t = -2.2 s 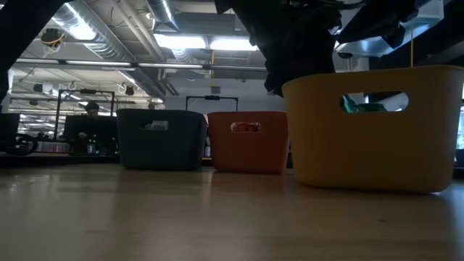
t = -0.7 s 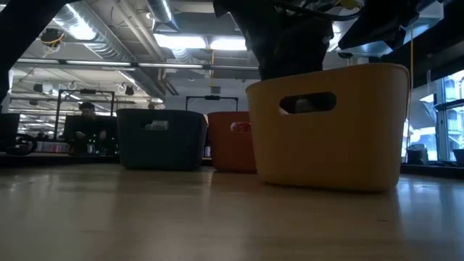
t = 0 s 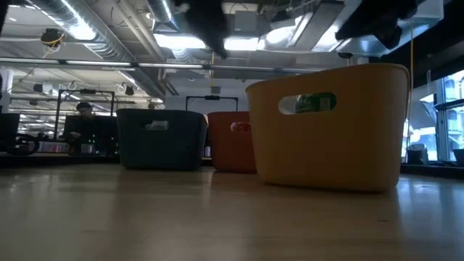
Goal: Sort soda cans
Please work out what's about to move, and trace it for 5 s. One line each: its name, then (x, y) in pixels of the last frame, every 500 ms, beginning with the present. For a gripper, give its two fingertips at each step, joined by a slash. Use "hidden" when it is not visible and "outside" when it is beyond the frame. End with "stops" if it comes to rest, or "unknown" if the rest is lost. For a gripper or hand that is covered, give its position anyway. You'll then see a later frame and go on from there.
yellow plastic basket: (328, 128) (328, 128) (333, 129) (345, 133) (349, 137) (347, 142) (336, 143) (325, 143) stops
orange plastic basket: (249, 142) (249, 142) (249, 142) (249, 142) (249, 142) (249, 142) (245, 142) (241, 142) stops
green soda can: (317, 113) (317, 113) (321, 114) (331, 117) (337, 123) (339, 131) (329, 133) (320, 134) stops
robot's left gripper: (229, 58)/(229, 39) (163, 75)/(140, 47) (154, 66)/(122, 32) (158, 67)/(129, 36) (162, 69)/(136, 41) (163, 68)/(136, 41) (164, 68)/(134, 42) (165, 68)/(137, 44) (165, 68)/(137, 44) (177, 52)/(149, 29) (189, 51)/(174, 14)
robot's right gripper: (339, 33)/(339, 33) outside (329, 58)/(323, 78) (360, 113)/(359, 114) (407, 133)/(406, 133) (387, 139)/(386, 138) (368, 140)/(368, 140) (352, 142)/(351, 142) (352, 142)/(345, 138) (354, 67)/(345, 71) (348, 29)/(347, 30)

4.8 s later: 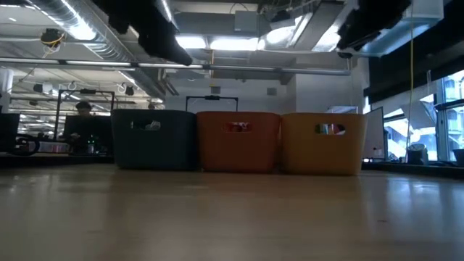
robot's left gripper: (189, 61)/(170, 36) (176, 56)/(165, 18) (173, 57)/(169, 39) (144, 58)/(144, 58) (122, 65)/(122, 65) (117, 63)/(117, 63) stops
robot's right gripper: (343, 40)/(340, 42) (357, 43)/(357, 43) (363, 64)/(363, 64) (371, 63)/(371, 63) (374, 67)/(374, 68) (376, 61)/(376, 61) stops

